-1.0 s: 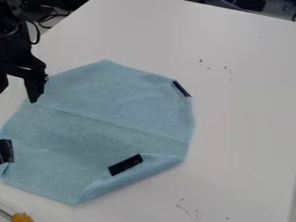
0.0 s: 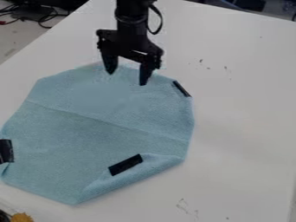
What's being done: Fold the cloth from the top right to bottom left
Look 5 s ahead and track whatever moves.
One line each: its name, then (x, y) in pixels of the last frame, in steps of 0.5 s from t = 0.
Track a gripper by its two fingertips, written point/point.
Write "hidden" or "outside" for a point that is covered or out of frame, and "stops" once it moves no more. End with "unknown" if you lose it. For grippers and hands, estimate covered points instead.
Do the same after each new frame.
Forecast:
light blue cloth: (97, 130) (97, 130) (99, 129) (103, 127) (107, 125) (117, 118) (107, 120) (91, 125) (80, 128) stops
black robot gripper: (111, 74)/(142, 85) (148, 88)/(180, 96) (174, 92)/(204, 98) (178, 92)/(198, 97) (182, 93)/(192, 95) (186, 69)/(193, 70) (142, 77)/(149, 77) (86, 96)/(93, 94) (52, 117)/(60, 114) (43, 124)/(71, 113) (34, 119)/(71, 106)

